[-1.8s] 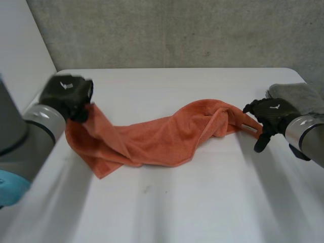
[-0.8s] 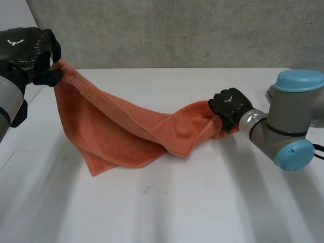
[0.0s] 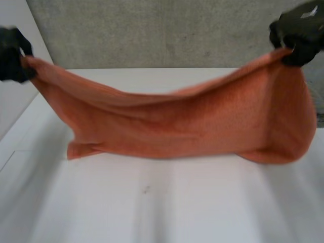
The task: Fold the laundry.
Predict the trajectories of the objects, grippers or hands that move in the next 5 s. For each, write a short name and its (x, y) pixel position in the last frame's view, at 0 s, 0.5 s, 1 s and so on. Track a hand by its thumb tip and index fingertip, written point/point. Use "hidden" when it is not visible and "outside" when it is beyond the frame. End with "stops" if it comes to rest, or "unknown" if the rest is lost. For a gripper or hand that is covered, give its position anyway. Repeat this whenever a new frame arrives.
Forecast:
orange towel: (186, 117) (167, 25) (165, 110) (165, 115) (165, 120) (164, 121) (160, 119) (161, 142) (165, 142) (165, 132) (163, 130)
left robot hand: (34, 73)/(29, 56) outside (72, 107)/(72, 98) (60, 114)/(59, 104) (48, 120)/(47, 110) (42, 120)/(40, 110) (29, 114)/(27, 103) (30, 139)/(29, 128) (47, 137)/(47, 124) (56, 122)/(56, 109) (63, 125)/(64, 102)
right robot hand: (286, 61)/(277, 47) outside (241, 130)/(227, 108) (252, 142)/(243, 120) (263, 155)/(258, 132) (259, 151)/(256, 130) (261, 138)/(258, 125) (295, 152)/(286, 141) (279, 132)/(267, 117) (258, 111)/(247, 96) (259, 122)/(249, 103)

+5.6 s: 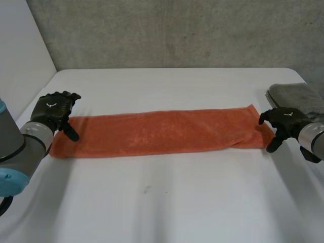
orange towel: (162, 133) (174, 136) (205, 146) (198, 147) (180, 146) (169, 144) (168, 142) (171, 146) (173, 149) (164, 151) (164, 152)
left robot hand: (76, 139)/(79, 97) (76, 140)/(79, 98) (72, 137)/(75, 93) (96, 143)/(103, 100) (127, 152)/(140, 109) (131, 151)/(143, 110) (104, 139)/(109, 101) (109, 144)/(116, 103) (100, 137)/(105, 92) (134, 142)/(139, 96) (148, 166)/(152, 123)
right robot hand: (269, 150)/(260, 123) (287, 146)/(283, 132) (302, 128)/(292, 114) (273, 141)/(260, 121) (234, 162)/(220, 135) (211, 174)/(198, 147) (216, 173)/(204, 151) (223, 166)/(208, 146) (188, 160)/(167, 141) (176, 166)/(156, 133) (189, 157)/(174, 120)

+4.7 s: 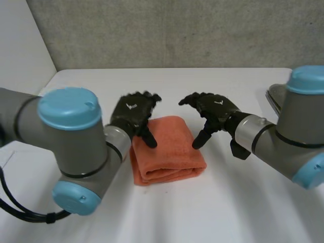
orange towel: (165, 151) (163, 153) (163, 152) (163, 152) (163, 152) (163, 151) (162, 147) (192, 102) (262, 65) (296, 70) (299, 85)
left robot hand: (154, 145)/(160, 99) (144, 180)/(147, 139) (138, 145)/(148, 96) (136, 129)/(151, 76) (137, 128)/(153, 74) (137, 129)/(153, 75) (136, 130)/(152, 76) (134, 129)/(149, 76) (132, 132)/(147, 80) (133, 136)/(147, 86) (135, 139)/(150, 88)
right robot hand: (195, 146)/(180, 104) (185, 165)/(170, 132) (198, 158)/(179, 117) (192, 176)/(170, 134) (182, 186)/(160, 150) (179, 179)/(159, 147) (177, 167)/(158, 140) (204, 115)/(188, 93) (278, 75)/(264, 52) (314, 77)/(303, 55) (319, 93)/(310, 74)

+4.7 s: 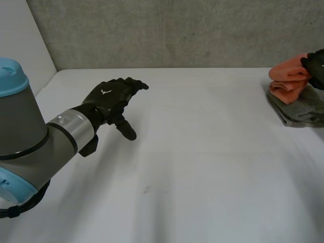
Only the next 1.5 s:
orange towel: (296, 77) (302, 91) stops
left robot hand: (134, 138)/(148, 88) (137, 140)/(151, 89) (137, 138)/(152, 86) (118, 110)/(129, 51)
right robot hand: (313, 83)/(303, 62) (323, 99)/(315, 83) outside (314, 47)/(323, 20)

